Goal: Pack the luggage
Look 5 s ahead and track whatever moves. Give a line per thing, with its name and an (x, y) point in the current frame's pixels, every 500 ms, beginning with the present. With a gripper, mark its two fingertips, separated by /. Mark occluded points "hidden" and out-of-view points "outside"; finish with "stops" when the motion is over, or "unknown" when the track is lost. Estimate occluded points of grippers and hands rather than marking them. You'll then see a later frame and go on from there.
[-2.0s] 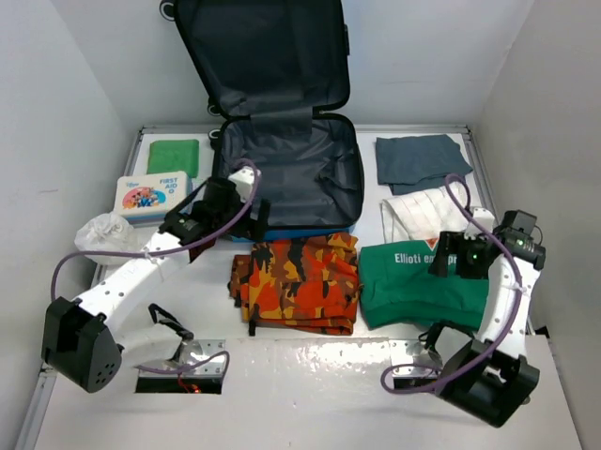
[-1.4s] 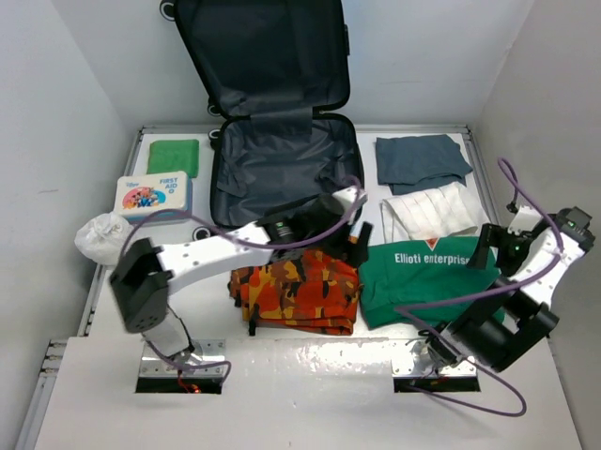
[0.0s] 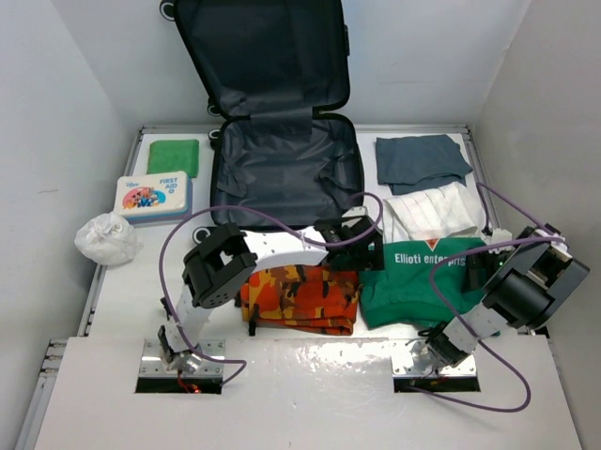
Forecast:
green printed shirt: (428, 282) (428, 282) (427, 276) (426, 238) (354, 175) (318, 184) (289, 192) stops
robot's left gripper: (349, 266)/(380, 265) (361, 276)/(391, 277) (381, 271)/(383, 272) (393, 237)/(396, 238) (301, 155)/(303, 155) (248, 162)/(250, 162) (243, 193)/(245, 193) (231, 201)/(241, 201) (220, 180)/(252, 178) (191, 156)/(226, 153) (90, 214)/(130, 214)
robot's right gripper: (462, 290)/(491, 292) (461, 287)/(484, 289) (463, 277)/(463, 277) (477, 237)/(477, 237) (404, 179)/(405, 179) (343, 170)/(343, 170) (332, 191)/(333, 191) (328, 199)/(340, 195) (329, 193)/(351, 184) (346, 173)/(369, 162) (368, 197)/(390, 188)

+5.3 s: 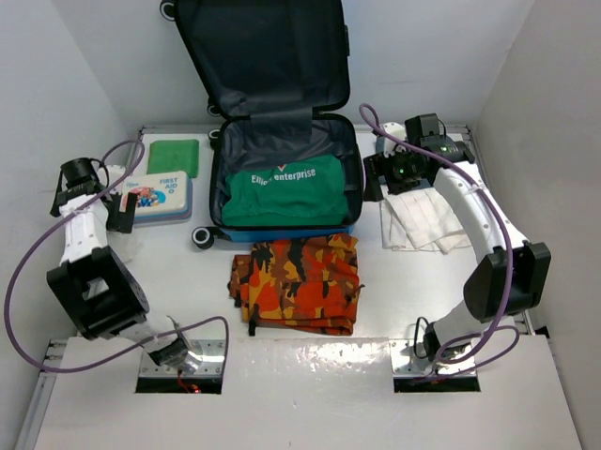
white plastic bag: (107, 239) (111, 242) (92, 196) (207, 130) (246, 141) (255, 151) stops
robot's left gripper: (85, 225)/(121, 230) (109, 240)/(131, 245) (85, 192)/(94, 194) (210, 118)/(216, 123) (258, 140)/(263, 145) (259, 150)/(265, 155) (254, 144)/(269, 158) (256, 124)/(274, 141) (248, 138)/(266, 154) (245, 117)/(271, 131) (217, 141)/(249, 150)
robot's right gripper: (366, 197)/(388, 189) (366, 198)/(388, 190) (366, 199)/(388, 191) (377, 195)/(400, 191) (383, 195)/(406, 191) (383, 199)/(405, 196) (383, 200)/(406, 197) (382, 200)/(404, 197) (382, 201)/(405, 198) (385, 196)/(409, 192) (414, 221)/(442, 219)

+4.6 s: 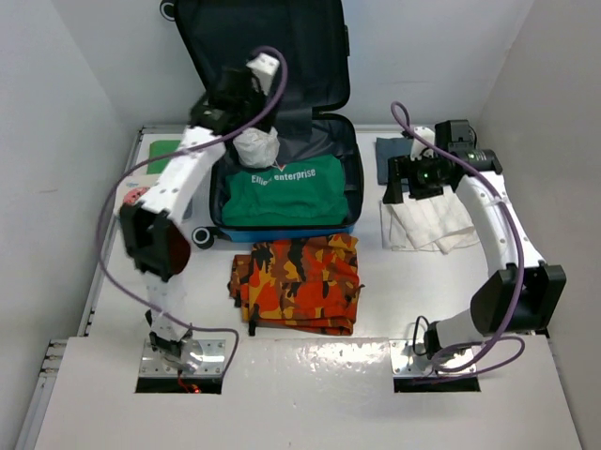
white cloth: (434, 218) (434, 218) (433, 218) (432, 218) (429, 218) (414, 202) (378, 155) (332, 152) (310, 155) stops
robot's left gripper: (235, 102)/(265, 115) (218, 157)/(249, 165) (209, 161)/(241, 167) (205, 161)/(236, 166) (201, 155)/(232, 159) (200, 154)/(232, 158) (197, 155)/(228, 158) (191, 157)/(222, 158) (191, 162)/(221, 162) (196, 163)/(225, 164) (211, 219)/(234, 219)
robot's right gripper: (386, 199)/(411, 195) (418, 225)/(447, 223) (405, 222)/(435, 219) (400, 223)/(429, 222) (413, 223)/(418, 223) (409, 224)/(410, 224) (382, 152)/(383, 152) (319, 134)/(319, 134) (299, 157)/(300, 157) (289, 150)/(306, 152) (343, 170)/(367, 169)

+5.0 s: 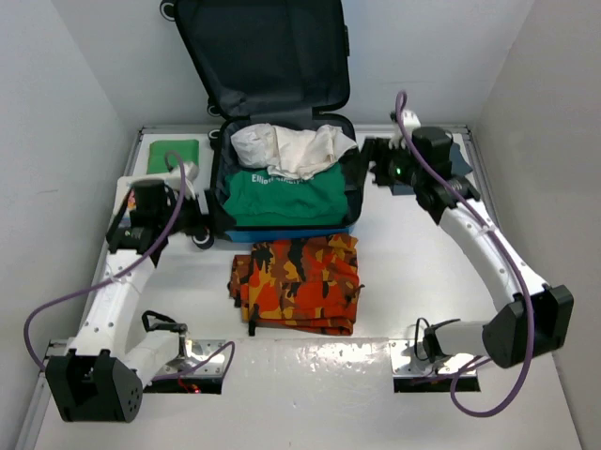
orange camouflage trousers: (298, 285) (298, 285) (297, 284) (296, 284) (296, 288) (297, 280) (302, 237) (308, 194) (305, 178) (298, 183) (297, 183)
robot's left gripper: (211, 220)/(234, 220) (224, 281)/(250, 274) (224, 285)/(253, 276) (230, 282)/(256, 274) (249, 276)/(249, 276) (258, 265)/(258, 265) (256, 225)/(256, 225) (256, 160)/(256, 160) (260, 176)/(260, 176) (247, 182)/(247, 182) (231, 169)/(256, 170)
robot's right gripper: (343, 170)/(367, 169) (349, 269)/(374, 269) (341, 276)/(365, 277) (326, 271)/(350, 269) (339, 280)/(340, 280) (334, 277)/(334, 277) (335, 228)/(335, 228) (341, 148)/(341, 148) (344, 168)/(344, 168) (338, 177)/(338, 177) (326, 172)/(342, 170)

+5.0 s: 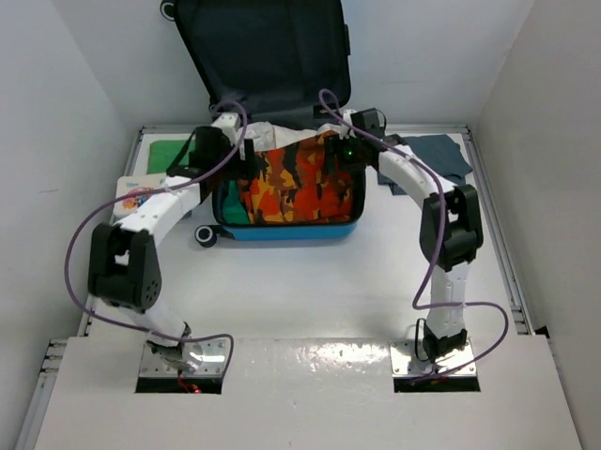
grey-blue folded garment: (423, 164) (423, 164) (423, 164) (423, 164) (423, 164) (423, 164) (421, 167) (406, 160) (347, 134) (326, 149) (278, 177)
robot's left gripper: (229, 164)/(255, 165) (249, 131)/(257, 132) (261, 177)/(271, 176) (239, 130)/(263, 132) (204, 129)/(232, 129) (200, 136)/(227, 134) (194, 137)/(221, 133) (190, 146)/(215, 140) (180, 155)/(205, 147) (179, 162)/(203, 154) (174, 168)/(198, 159)
robot's right gripper: (326, 169)/(342, 167) (329, 136)/(331, 136) (326, 169)/(329, 169) (339, 134)/(355, 130) (387, 159)/(413, 156) (384, 176)/(411, 173) (402, 176)/(402, 176) (401, 140)/(402, 140) (333, 128)/(333, 128) (299, 139)/(300, 139) (252, 183)/(253, 183)

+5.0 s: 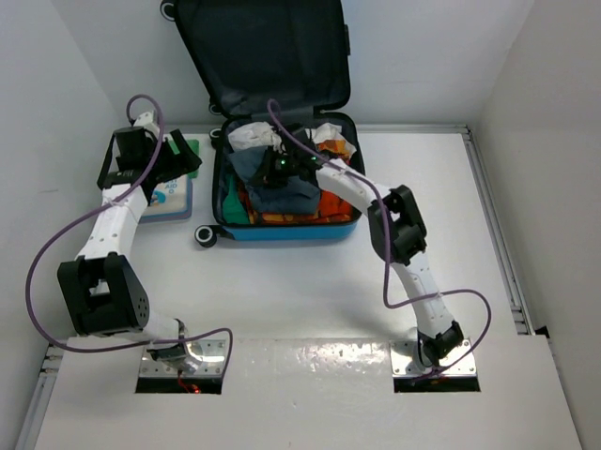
first aid box: (153, 198) (153, 198) (153, 198) (153, 198) (153, 198) (153, 200) (152, 220) (150, 239) (147, 256) (149, 257) (152, 258)
robot's left gripper: (174, 168)/(198, 159) (174, 173)/(198, 164) (184, 170)/(200, 165) (194, 162)/(217, 159) (129, 156)/(157, 149) (128, 163)/(156, 160) (146, 192)/(169, 192) (146, 224)/(169, 223) (90, 206)/(122, 206) (114, 233)/(138, 233) (127, 238)/(153, 241)
robot's right gripper: (252, 183)/(253, 183) (239, 186)/(239, 186) (230, 192)/(245, 198) (266, 147)/(280, 147) (264, 190)/(278, 180) (265, 192)/(280, 181) (269, 201)/(284, 190) (272, 201)/(286, 189) (286, 217)/(301, 205) (300, 225)/(316, 213) (301, 226)/(317, 214)

